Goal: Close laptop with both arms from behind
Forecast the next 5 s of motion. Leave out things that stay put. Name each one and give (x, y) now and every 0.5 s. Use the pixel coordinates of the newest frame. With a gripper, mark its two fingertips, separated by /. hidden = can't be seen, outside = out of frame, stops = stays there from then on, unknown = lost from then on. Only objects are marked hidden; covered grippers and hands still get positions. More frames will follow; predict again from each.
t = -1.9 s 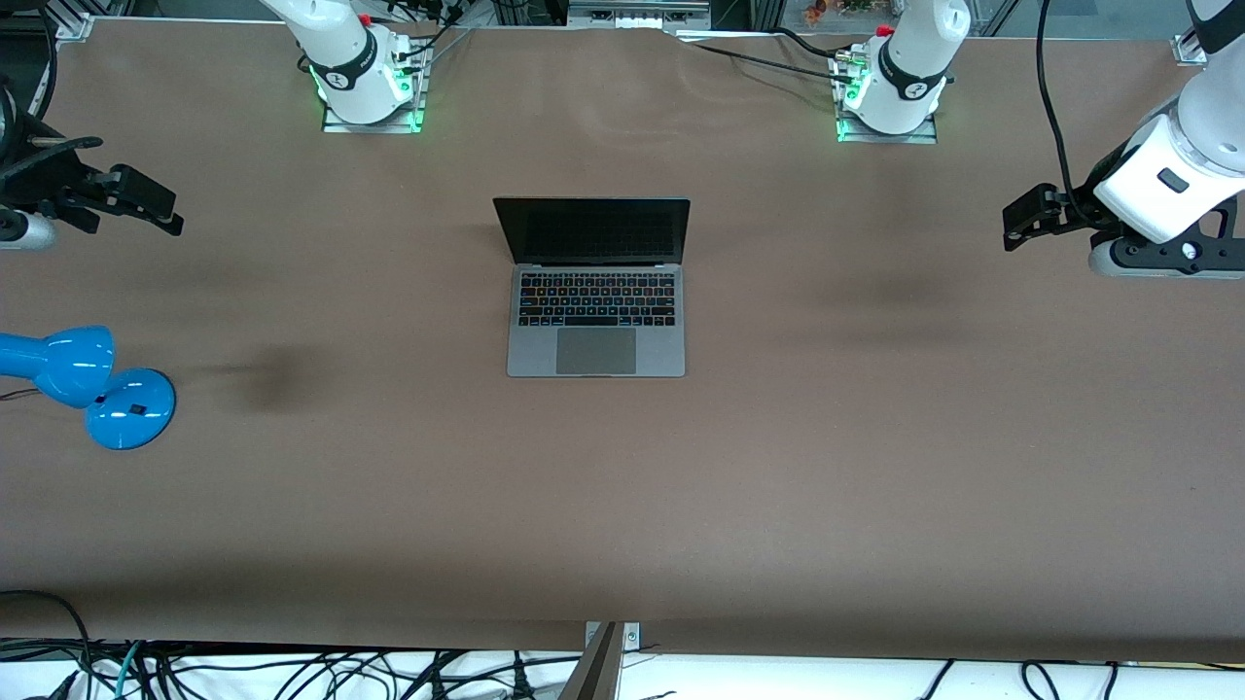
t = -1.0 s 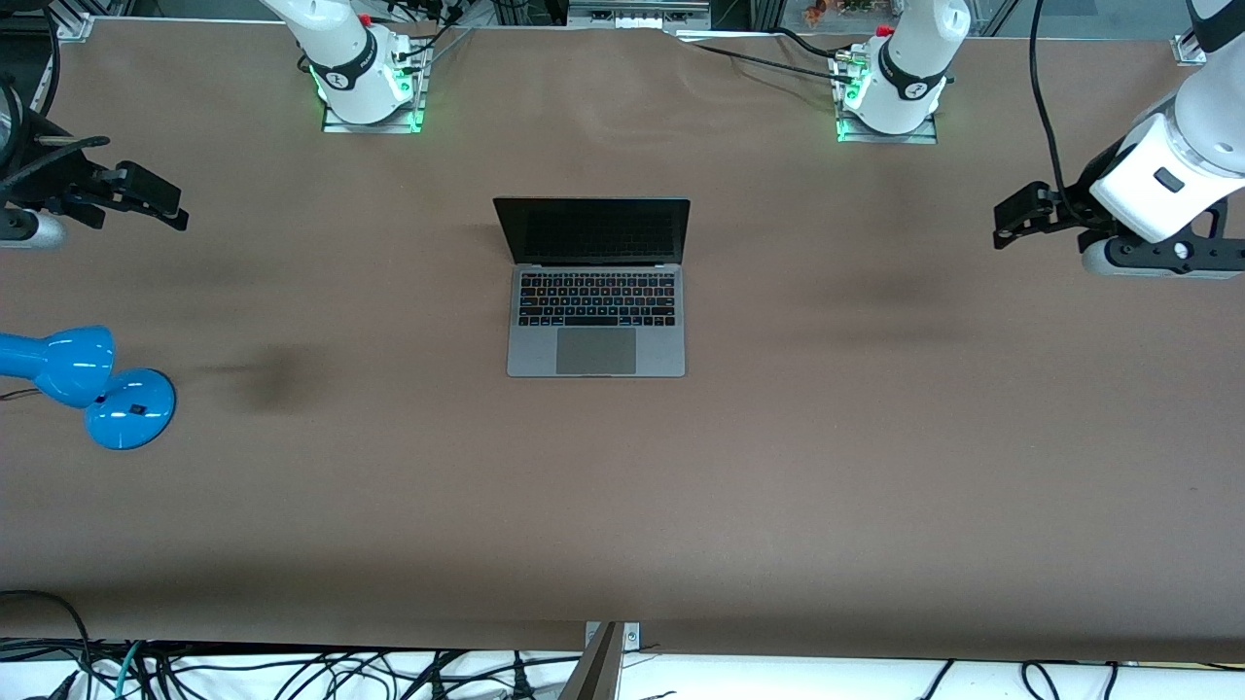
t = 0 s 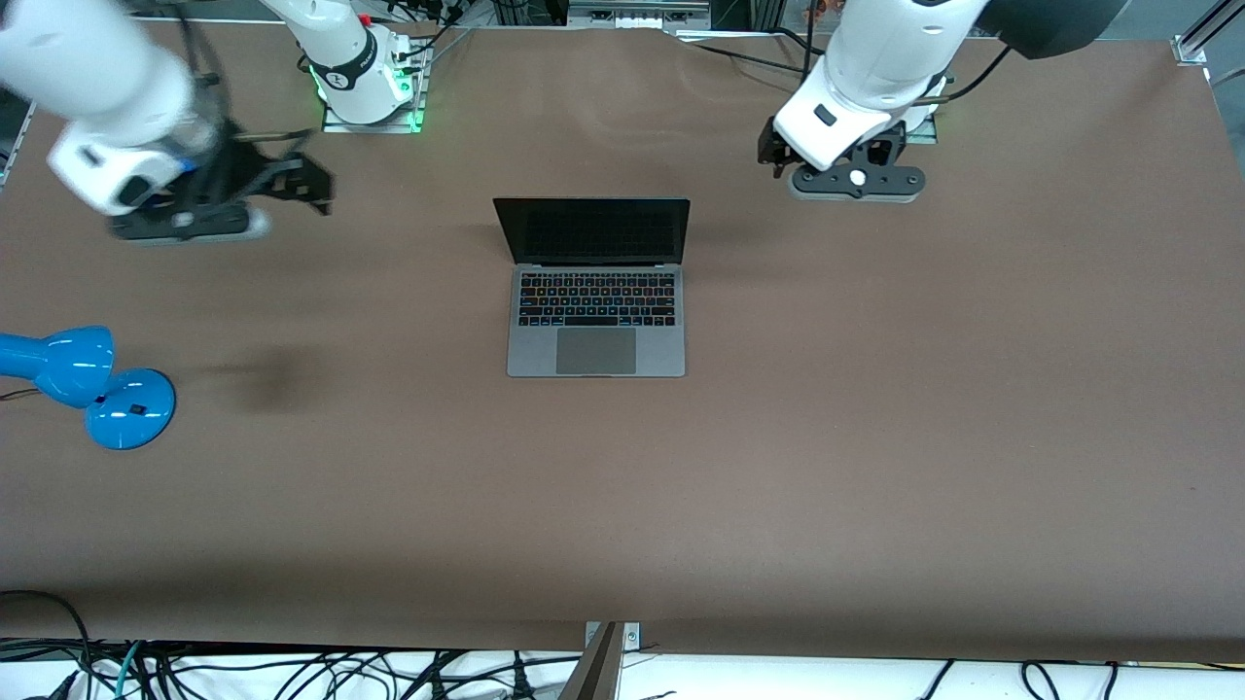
robot's left gripper: (777, 171)/(846, 172) (748, 149)/(794, 149) (726, 127)/(727, 126) (701, 134)/(701, 134) (681, 158)/(681, 158) (670, 177)/(670, 177) (667, 196)/(668, 196) (667, 206)/(667, 206) (666, 219)/(667, 219) stops
robot's right gripper: (250, 213)/(325, 209) (371, 218)/(442, 211) (452, 220)/(487, 216) (513, 210)/(514, 210) (533, 197)/(534, 197) (530, 176)/(531, 176) (531, 177)/(531, 177) (539, 188)/(539, 188) (524, 206)/(525, 206) (516, 222)/(517, 222) (514, 240)/(514, 240)

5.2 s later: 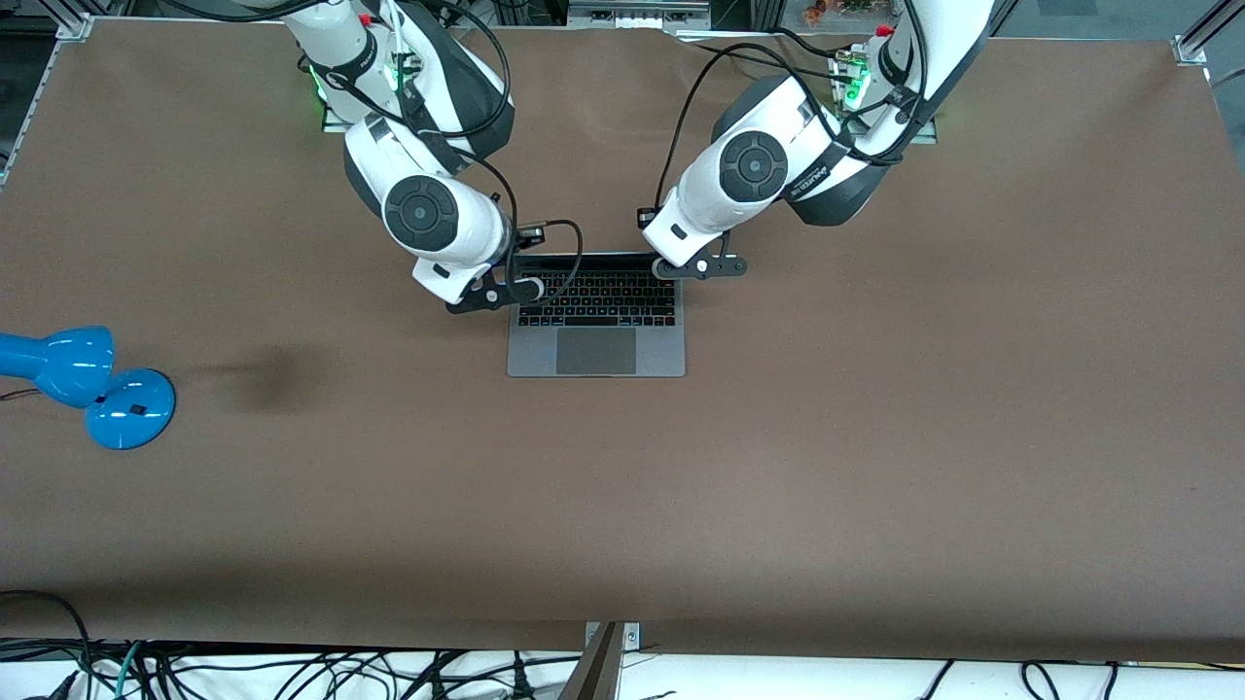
robot's left gripper: (664, 229)/(665, 229) (667, 241)/(667, 241) (668, 257)/(668, 257) (668, 269)/(669, 269) (672, 287)/(672, 287) (672, 298)/(672, 298) (676, 308)/(676, 308) (674, 316)/(674, 316) (673, 325)/(674, 324) stops
robot's right gripper: (513, 247)/(513, 247) (508, 265)/(509, 264) (506, 280)/(507, 280) (506, 297)/(506, 297) (506, 311)/(507, 311) (506, 324)/(507, 324) (509, 336)/(510, 336) (509, 347)/(510, 347) (510, 358)/(511, 358) (513, 368)/(513, 367) (512, 368)/(513, 368)

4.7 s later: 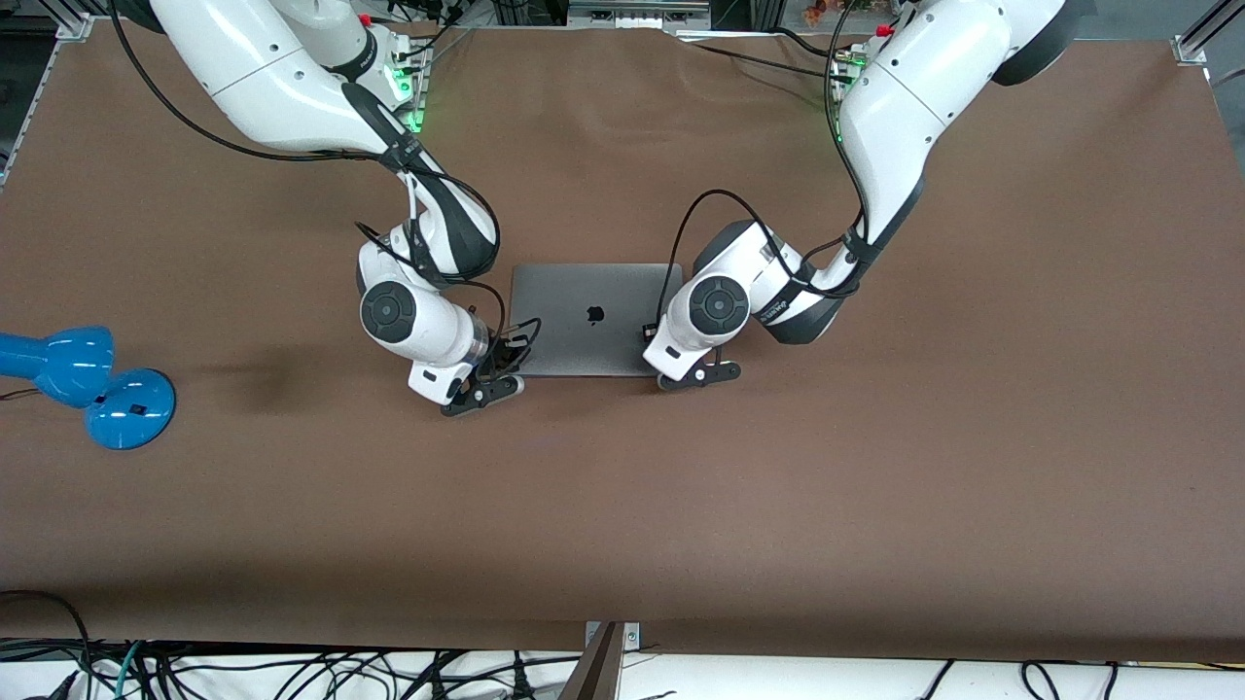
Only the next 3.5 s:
robot's left gripper: (673, 333)/(673, 333) (672, 334)/(674, 334) (668, 347)/(697, 341) (681, 320)/(737, 314) (756, 291)/(819, 290) (860, 256)/(934, 257) (944, 220)/(1022, 228) (981, 201)/(1062, 211)
robot's right gripper: (512, 368)/(513, 368) (512, 370)/(513, 370) (512, 374)/(513, 374) (470, 344)/(494, 338) (331, 313)/(391, 305) (180, 259)/(256, 262) (91, 251)/(172, 256) (99, 234)/(178, 238)

